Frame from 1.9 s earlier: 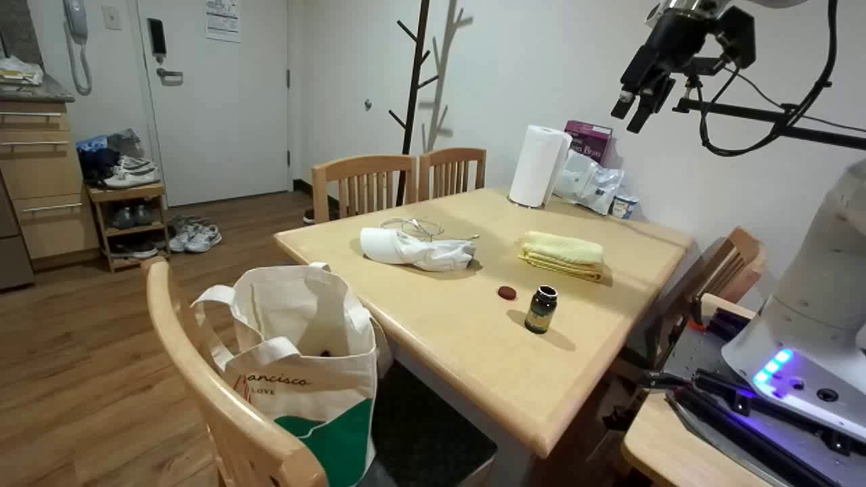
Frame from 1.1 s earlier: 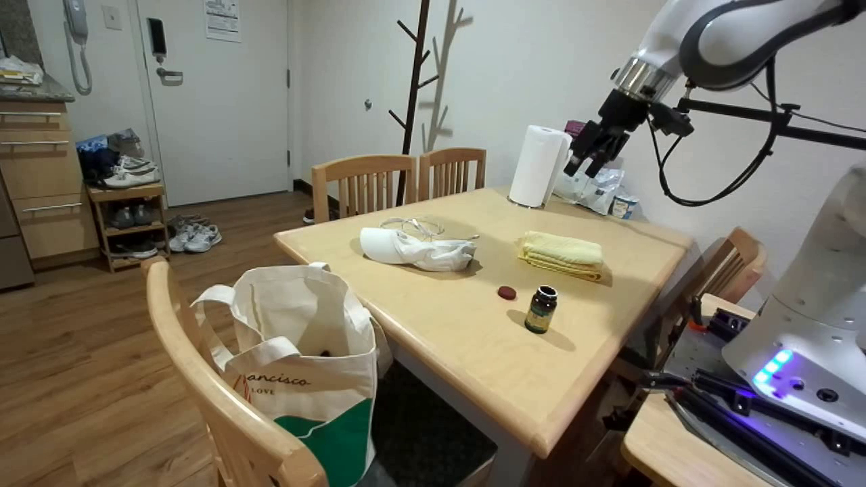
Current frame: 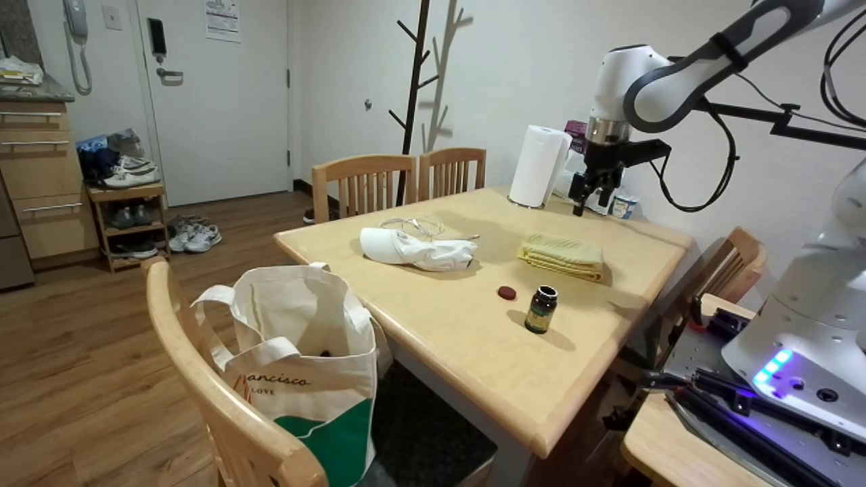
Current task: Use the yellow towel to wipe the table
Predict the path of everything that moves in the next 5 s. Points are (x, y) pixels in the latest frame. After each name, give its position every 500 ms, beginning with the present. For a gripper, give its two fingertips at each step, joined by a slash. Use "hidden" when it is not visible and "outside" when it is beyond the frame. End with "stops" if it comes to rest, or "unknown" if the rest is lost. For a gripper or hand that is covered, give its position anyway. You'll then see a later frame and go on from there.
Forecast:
yellow towel: (562, 256) (562, 256) (562, 256) (562, 256) (562, 256) (562, 256) (562, 256) (562, 259) (548, 259) (523, 261) (514, 254)
gripper: (601, 206)/(578, 215) (585, 206)/(571, 212) (584, 206)/(573, 214) (583, 226)/(580, 237) (592, 243)/(598, 250) (582, 245)/(584, 252) (572, 253)/(571, 266) (569, 270)/(568, 278) (557, 275)/(557, 277) (527, 276)/(527, 277) (520, 273)/(520, 274)

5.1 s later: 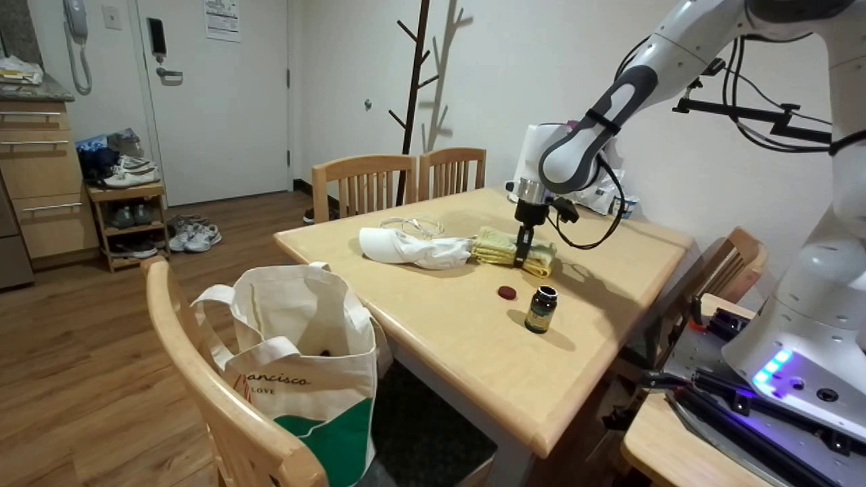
yellow towel: (513, 252) (520, 244) (527, 236) (516, 246) (520, 257) (530, 255) (541, 247) (552, 242) (545, 260) (544, 266) (544, 258)
gripper: (518, 267)/(518, 268) (524, 241)/(524, 241) (530, 239)/(530, 240) (513, 260)/(513, 260) (526, 277)/(526, 277) (533, 270)/(532, 270) (546, 252)/(546, 252) (545, 253)/(545, 253) (546, 275)/(546, 275) (547, 287)/(546, 287) (538, 277)/(538, 277)

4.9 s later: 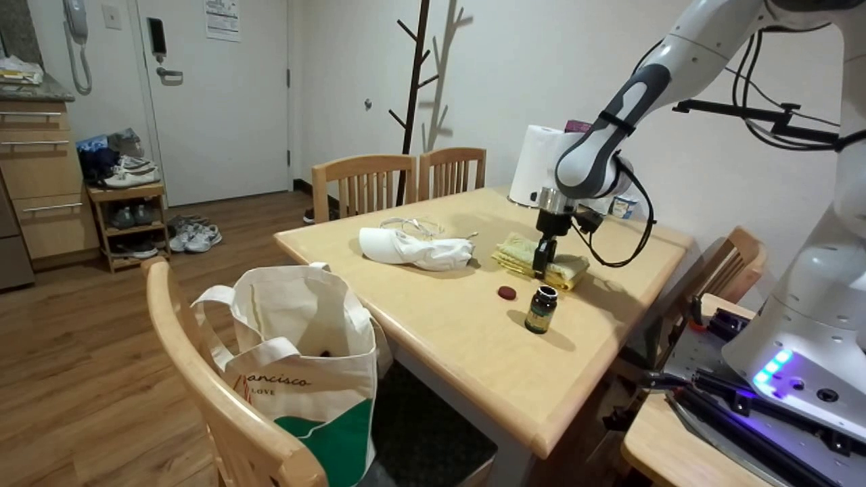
yellow towel: (540, 261) (556, 250) (574, 243) (552, 250) (551, 255) (552, 260) (552, 265) (558, 247) (570, 243) (561, 247) (554, 253)
gripper: (539, 280)/(538, 280) (545, 265)/(545, 265) (558, 253)/(558, 253) (537, 262)/(536, 262) (545, 268)/(544, 268) (551, 276)/(551, 277) (559, 279)/(559, 279) (562, 257)/(562, 257) (570, 251)/(570, 251) (552, 256)/(551, 256) (540, 265)/(539, 265)

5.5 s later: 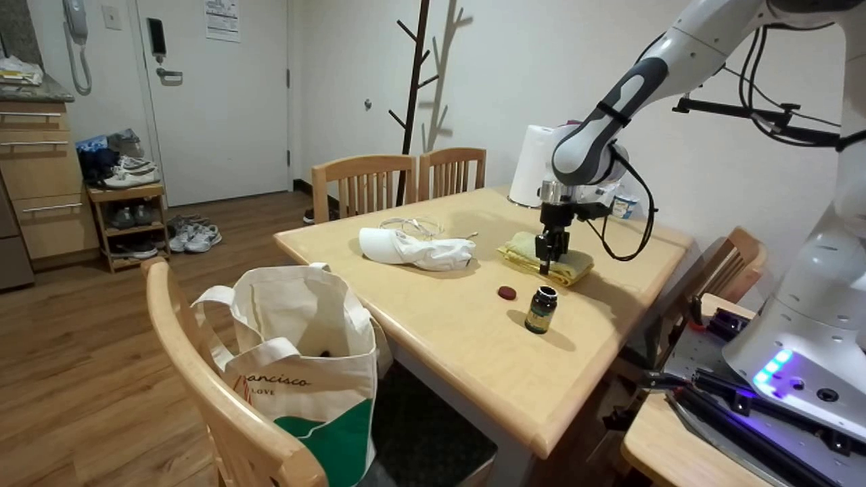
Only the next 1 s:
gripper: (551, 271)/(544, 274) (551, 234)/(536, 238) (582, 206)/(568, 207)

